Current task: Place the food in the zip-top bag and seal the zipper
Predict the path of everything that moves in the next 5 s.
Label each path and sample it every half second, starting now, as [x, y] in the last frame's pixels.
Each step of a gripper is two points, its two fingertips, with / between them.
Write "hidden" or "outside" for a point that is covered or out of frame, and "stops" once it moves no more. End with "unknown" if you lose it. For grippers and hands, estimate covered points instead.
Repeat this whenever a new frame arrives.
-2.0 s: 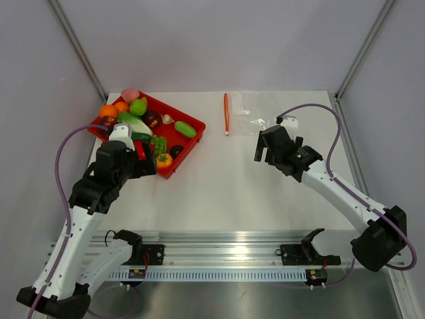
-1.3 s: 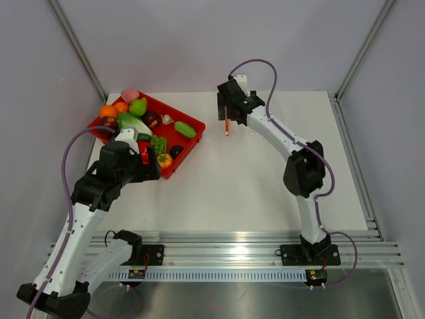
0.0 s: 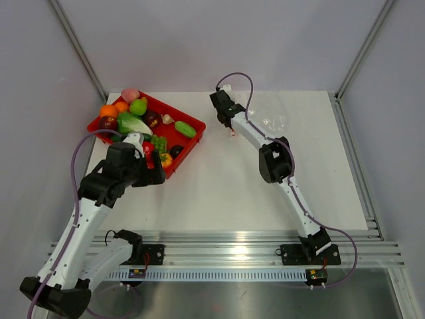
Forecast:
clear zip-top bag with orange zipper: [256, 114] [256, 121] [247, 152] [246, 158] [244, 164] [241, 168] [237, 170] [236, 167] [243, 160] [252, 163] [252, 165]
robot's left gripper: [141, 177]/[165, 174] [157, 170]/[178, 166] [193, 159]/[208, 153] [206, 156]/[217, 149] [221, 160]/[227, 157] [223, 163]/[223, 163] [221, 163]/[222, 163] [218, 164]/[218, 164] [222, 160]/[222, 160] [200, 152]/[216, 155] [139, 146]/[157, 135]
robot's right gripper: [231, 118]/[231, 118] [237, 120]/[237, 120] [229, 147]/[229, 147] [229, 151]/[229, 151] [229, 158]/[229, 158] [234, 162]/[234, 162] [222, 155]/[233, 156] [234, 156]/[234, 156] [257, 149]/[257, 149] [255, 151]/[255, 151] [246, 152]/[246, 152]

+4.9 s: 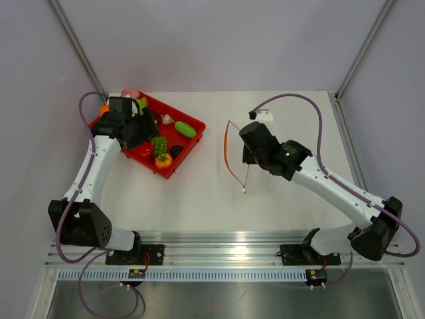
clear zip-top bag with orange zipper: [252, 165] [251, 168] [251, 170] [250, 172] [250, 172] [236, 164] [214, 156] [211, 158] [209, 159] [207, 162] [207, 164]
red bell pepper: [143, 150] [143, 150] [144, 149] [145, 149] [149, 148] [150, 139] [150, 134] [155, 134] [163, 139] [171, 144] [178, 151]
dark green cucumber: hidden hidden hidden hidden [135, 142] [138, 145] [140, 146] stops
robot's left gripper: [142, 143]/[160, 134] [132, 155]/[148, 143] [134, 153]/[149, 142] [136, 153]/[152, 141] [139, 151]/[154, 141] [139, 138]/[154, 129] [137, 135]/[153, 126] [142, 135]/[158, 126] [156, 138]/[170, 130] [166, 146]/[179, 137] [169, 148]/[182, 139]
robot's right gripper: [247, 152]/[247, 152] [245, 156]/[245, 156] [245, 159]/[245, 159] [243, 160]/[243, 160] [243, 161]/[243, 161] [230, 157]/[230, 157] [196, 149]/[196, 149] [193, 151]/[193, 151] [190, 150]/[190, 150] stops

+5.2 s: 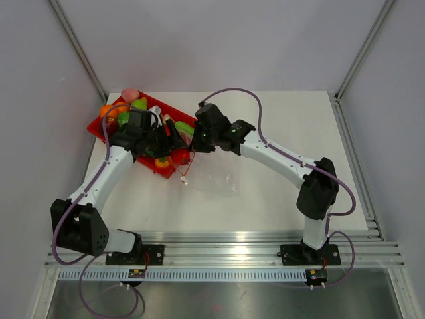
clear zip-top bag with orange zipper: [207, 165] [206, 163] [203, 160] [201, 159] [203, 160] [204, 161] [202, 162] [202, 165] [202, 165] [202, 165] [203, 162]
red bell pepper: [180, 156] [190, 161] [199, 166] [206, 170] [209, 173] [210, 175] [209, 175] [209, 174] [209, 174] [210, 174] [213, 175]
dark green cucumber: [142, 147] [142, 146] [142, 146] [141, 145] [140, 145] [138, 136] [148, 121] [179, 125] [194, 142] [195, 149] [202, 159]
robot's left gripper: [174, 153]/[188, 146] [174, 145]/[193, 143] [143, 136]/[160, 130] [129, 151]/[146, 140] [133, 149]/[146, 140] [131, 138]/[139, 132] [141, 119]/[150, 115] [176, 122]/[186, 121] [192, 146]/[201, 145] [185, 131]/[201, 132] [176, 131]/[193, 132]
robot's right gripper: [190, 150]/[190, 150] [189, 145]/[189, 145] [200, 146]/[200, 146] [208, 149]/[208, 149] [209, 150]/[209, 150] [209, 151]/[209, 151] [205, 151]/[205, 151] [203, 150]/[203, 150] stops

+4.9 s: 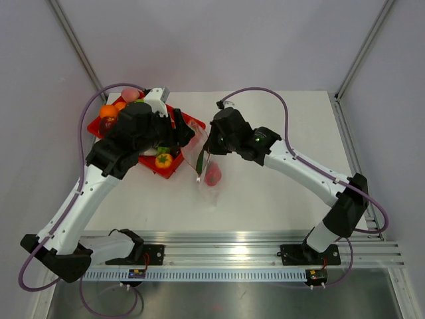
clear zip-top bag with orange zipper: [203, 162] [209, 160] [216, 159] [214, 160] [208, 161] [204, 162] [202, 162] [201, 162] [202, 163] [201, 163] [199, 159]
red bell pepper: [212, 174] [222, 173] [232, 171] [228, 172] [222, 173] [216, 174] [216, 174] [216, 173] stops
dark green cucumber: [201, 158] [211, 159] [221, 160] [217, 161] [210, 161] [204, 162] [204, 162] [206, 162] [206, 163] [206, 163] [205, 160]
dark red apple: [108, 126] [108, 126] [108, 126] [108, 126] [108, 126] [108, 126] [108, 126] hidden hidden hidden [138, 122]
robot's left gripper: [177, 131]/[194, 132] [182, 151]/[192, 151] [178, 148]/[198, 149] [121, 129]/[143, 119] [92, 133]/[113, 120] [98, 137]/[120, 130] [96, 124]/[118, 120] [98, 126]/[120, 124] [100, 125]/[118, 123] [95, 120]/[115, 117] [119, 115]/[140, 112]
robot's right gripper: [205, 147]/[205, 147] [209, 147]/[209, 147] [221, 143]/[221, 143] [219, 146]/[219, 146] [216, 147]/[216, 147] [207, 151]/[207, 151] [203, 150]/[203, 150] [201, 149]/[201, 149] [201, 150]/[201, 150] [201, 149]/[201, 149] [196, 143]/[196, 143]

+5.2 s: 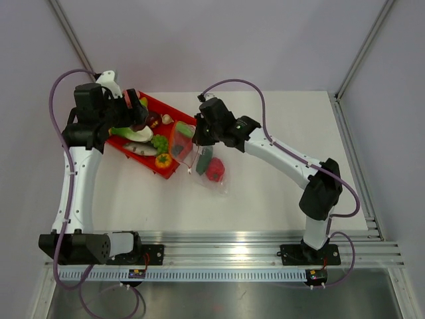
clear zip-top bag with orange zipper: [199, 158] [199, 159] [196, 160] [196, 161] [199, 160] [203, 161] [210, 161] [216, 162] [212, 165] [211, 168] [222, 171]
red bell pepper: [214, 169] [214, 169] [209, 169] [208, 171] [213, 174] [212, 178] [210, 180] [208, 182] [202, 183] [199, 183] [224, 183]
dark green cucumber: [205, 159] [203, 159] [199, 161] [197, 162] [197, 162] [198, 165] [202, 167] [206, 168] [199, 171] [195, 173] [216, 173]
dark red apple: [138, 122] [173, 144] [184, 154] [192, 161] [197, 168] [202, 171] [211, 173] [218, 174] [215, 176] [212, 177] [223, 184]
robot's left gripper: [127, 114]/[147, 112] [170, 140]/[184, 139] [176, 147]/[191, 146] [179, 139]/[198, 143] [167, 158]/[188, 158] [186, 162]/[186, 162] [205, 166]/[206, 166] [207, 152]/[207, 152] [207, 155]/[207, 155] [206, 156]/[206, 156] [206, 154]/[217, 158]
robot's right gripper: [194, 141]/[194, 141] [189, 143]/[189, 143] [193, 140]/[193, 140] [198, 140]/[198, 140] [204, 142]/[204, 142] [220, 142]/[220, 142] [238, 156]/[238, 156] [239, 145]/[244, 145] [227, 150]/[246, 150] [237, 160]/[237, 160] [243, 155]/[243, 155]

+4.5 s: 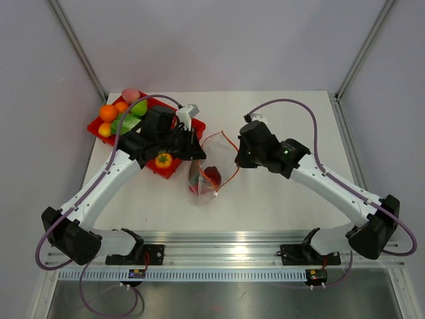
clear zip-top bag with orange zipper: [211, 168] [222, 171] [230, 174] [227, 174] [224, 174] [222, 173] [220, 172] [219, 172] [208, 170] [203, 169] [197, 169]
red bell pepper: [199, 183] [224, 183] [244, 183] [241, 183] [238, 183] [238, 182] [238, 181] [236, 181] [222, 178] [216, 176] [209, 179]
dark green cucumber: [195, 173] [216, 173] [233, 174] [229, 176] [226, 177] [226, 180] [226, 179] [224, 179] [209, 169] [204, 170] [197, 171]
dark red apple: [212, 177] [223, 184] [232, 190] [230, 191] [228, 191] [226, 190] [224, 190] [223, 190] [212, 185] [207, 182] [202, 183]
green and white lettuce: [132, 127] [132, 127] [132, 127] [133, 128] [134, 129] [135, 130] [131, 122] [136, 104] [166, 133] [179, 143] [174, 137]
orange fruit: [108, 113] [108, 113] [108, 113] hidden hidden hidden hidden [123, 135] [120, 136] [120, 137] hidden
round green fruit: [138, 108] [138, 108] [138, 108] [138, 108] [138, 108] [138, 110] [141, 107] hidden hidden hidden [135, 131]
pink peach: [130, 95] [130, 95] [130, 95] [130, 95] [130, 95] [131, 95] [132, 96] hidden [136, 102] stops
robot's left gripper: [206, 156]/[206, 156] [206, 154]/[217, 158] [169, 129]/[190, 133] [122, 138]/[142, 125] [121, 134]/[136, 119] [128, 132]/[136, 124] [123, 119]/[123, 118] [138, 107]/[139, 106] [172, 145]/[173, 145] [177, 149]/[178, 149] [170, 144]/[172, 144]
robot's right gripper: [237, 160]/[237, 160] [243, 155]/[243, 155] [237, 161]/[237, 161] [232, 159]/[232, 159] [227, 159]/[227, 159] [223, 157]/[223, 157] [222, 156]/[222, 156] [220, 155]/[220, 155] [212, 151]/[212, 151] [199, 146]/[199, 146] [197, 147]/[197, 147]

